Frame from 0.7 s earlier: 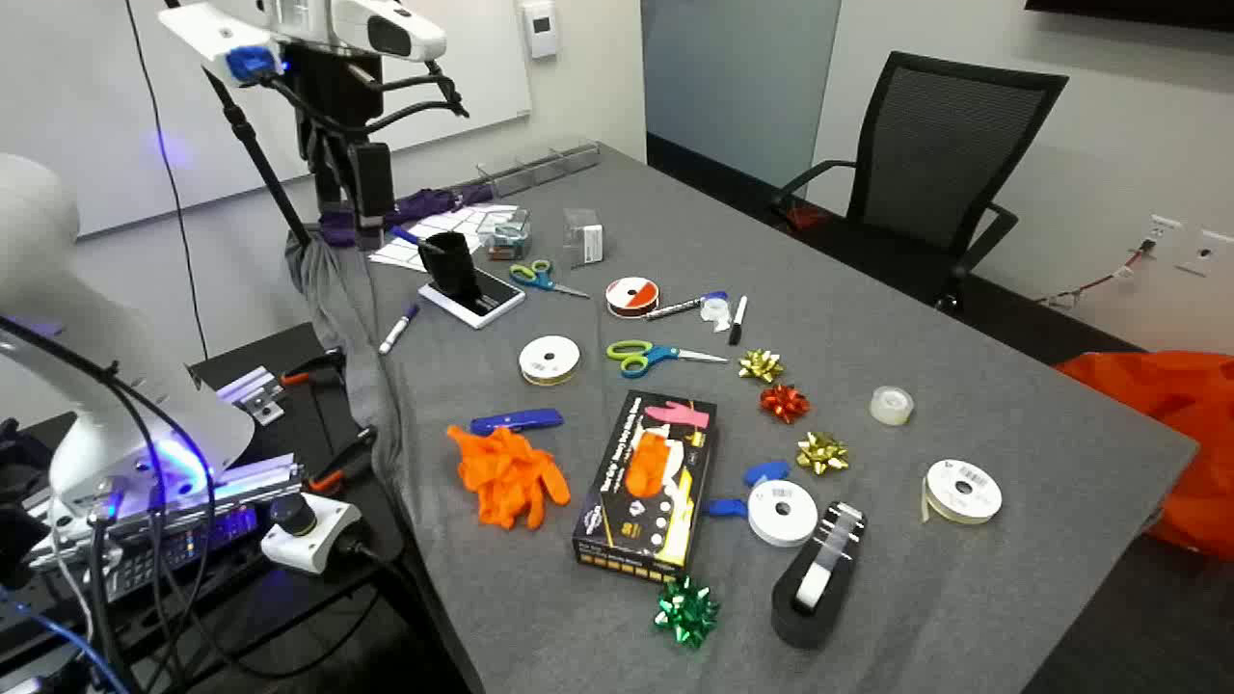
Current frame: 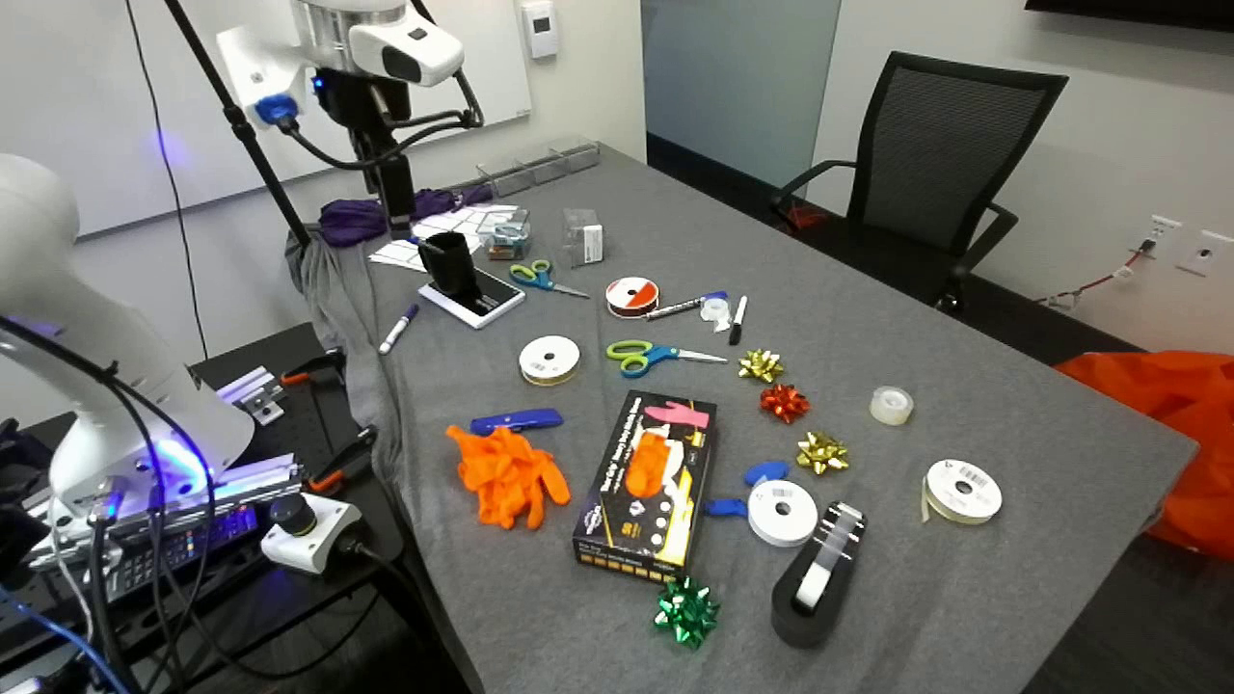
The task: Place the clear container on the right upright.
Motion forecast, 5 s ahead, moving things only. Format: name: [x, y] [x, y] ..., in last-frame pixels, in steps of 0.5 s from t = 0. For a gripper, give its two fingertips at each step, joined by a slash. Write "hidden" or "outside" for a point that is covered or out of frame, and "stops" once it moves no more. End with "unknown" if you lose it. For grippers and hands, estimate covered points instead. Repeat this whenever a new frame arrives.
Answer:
gripper: [403, 236]/[379, 194] [468, 210]/[461, 162] [513, 189]/[522, 140] [523, 186]/[534, 137] [523, 186]/[541, 140] [540, 232]/[565, 194] [555, 230]/[582, 194] [560, 226]/[589, 195] [568, 217]/[598, 190] [575, 224]/[604, 197] [592, 213]/[606, 200]

